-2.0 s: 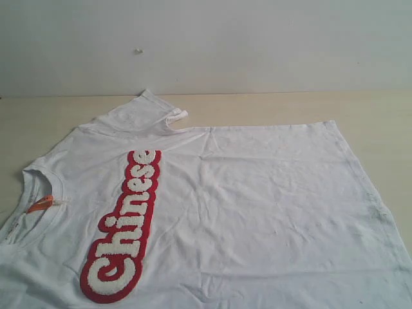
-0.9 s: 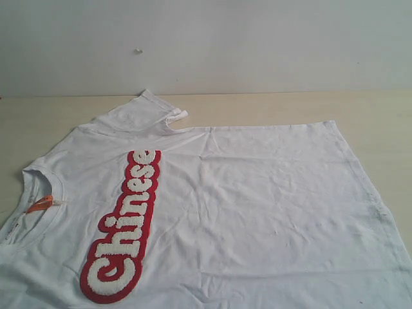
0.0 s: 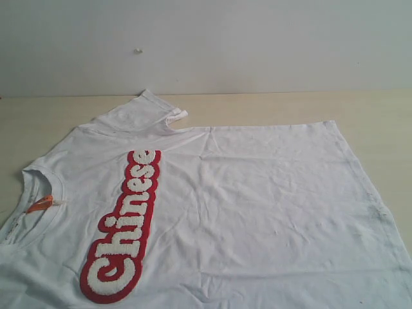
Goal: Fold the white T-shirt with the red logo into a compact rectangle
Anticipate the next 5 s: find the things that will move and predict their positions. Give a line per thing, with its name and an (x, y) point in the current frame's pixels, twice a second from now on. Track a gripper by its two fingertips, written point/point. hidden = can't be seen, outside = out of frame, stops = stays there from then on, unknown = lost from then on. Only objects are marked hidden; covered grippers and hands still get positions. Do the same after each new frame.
robot's left gripper: outside (41, 94)/(41, 94) outside (12, 190)/(11, 193) (22, 163)/(4, 226) (29, 159)/(2, 222) (20, 160)/outside (36, 179)/(2, 227) (30, 191)/outside (36, 193)/(6, 238) (36, 194)/(5, 239)

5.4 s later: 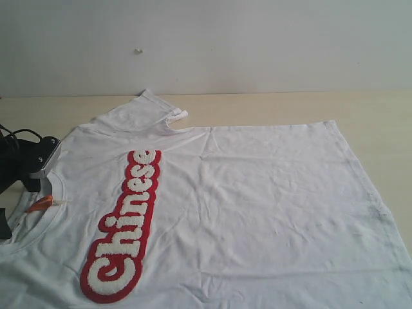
robot's right gripper: outside outside (381, 120)/outside outside (405, 193)/(388, 135) (386, 187)/(368, 141) (379, 205)/(362, 161) (380, 224)/(362, 179) (385, 223)/(365, 177) stops

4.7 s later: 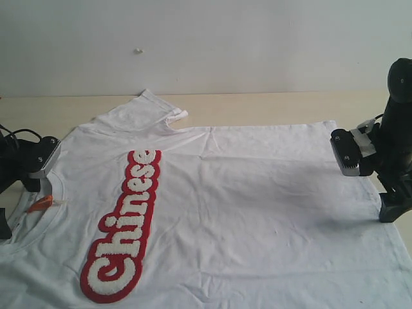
white T-shirt with red logo: (201, 217) (202, 216) (202, 216) (202, 216) (202, 216) (202, 216) (200, 215) (196, 213) (158, 175) (162, 120) (161, 133)
robot's left gripper: (36, 195)/(5, 240) (36, 195)/(5, 240) (36, 195)/(5, 240) (36, 195)/(5, 240) (36, 195)/(5, 240) (34, 197)/(12, 242) (26, 204)/(17, 223) (15, 199)/(14, 203) outside outside outside
robot's right gripper: (384, 222)/(365, 177) (377, 207)/(370, 191) (374, 200)/(373, 196) (373, 200)/(373, 196) (373, 200)/(373, 197) (373, 200)/(373, 196) (373, 200)/(373, 196) (371, 190)/(371, 186) (387, 129)/(387, 125) outside outside

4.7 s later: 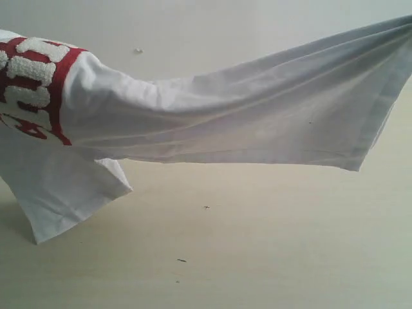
white T-shirt with red logo: (161, 119) (161, 143) (157, 165) (154, 187) (150, 193) (147, 166) (147, 131) (164, 125) (155, 184) (159, 184) (167, 169)
robot's left gripper: outside outside outside outside outside outside outside outside outside (23, 120)/(25, 122) (8, 86)/(36, 102)
robot's right gripper: outside (411, 48)/outside outside outside (381, 138)/(385, 136) (350, 112)/(353, 110) (354, 82)/(358, 80) (388, 33)/(393, 31) (383, 107)/(388, 106) (332, 100)/(335, 99) (325, 81)/(341, 77)

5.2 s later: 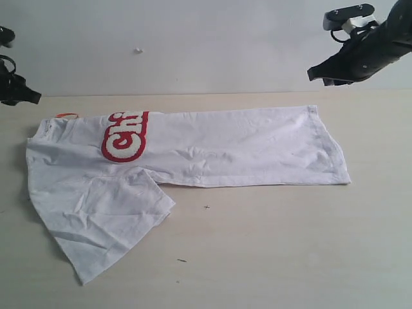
white T-shirt with red logo: (167, 169) (167, 169) (167, 171) (155, 187) (153, 190) (153, 190) (153, 190) (153, 190) (157, 193) stops
robot's left gripper: (14, 90)/(33, 96) (67, 168)/(67, 168) (74, 243)/(74, 243) (32, 285)/(33, 285) (38, 195)/(39, 196) (58, 182)/(58, 182) (54, 186)/(55, 186) (62, 207)/(62, 208) (66, 192)/(66, 192) (60, 224)/(61, 225) (106, 271)/(120, 292)
robot's right gripper: (325, 80)/(337, 77) (319, 131)/(319, 131) (322, 160)/(322, 160) (325, 179)/(325, 179) (330, 157)/(331, 157) (328, 210)/(329, 210) (335, 170)/(336, 170) (322, 181)/(322, 181) (333, 207)/(333, 207) (332, 162)/(333, 162) (324, 163)/(324, 163)

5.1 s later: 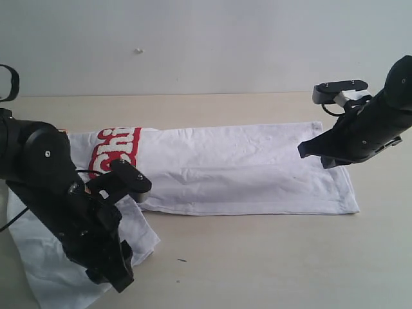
white T-shirt with red logo: (157, 193) (157, 193) (157, 195) (164, 190) (179, 178) stops
robot's left gripper: (110, 262)/(127, 288) (105, 247)/(121, 275) (100, 268)/(103, 273) (74, 226)/(73, 232) (115, 178)/(113, 183) (124, 147)/(120, 168) (120, 152)/(122, 162) (138, 184)/(138, 184) (144, 143)/(144, 143) (50, 126)/(75, 135) outside/(20, 157)

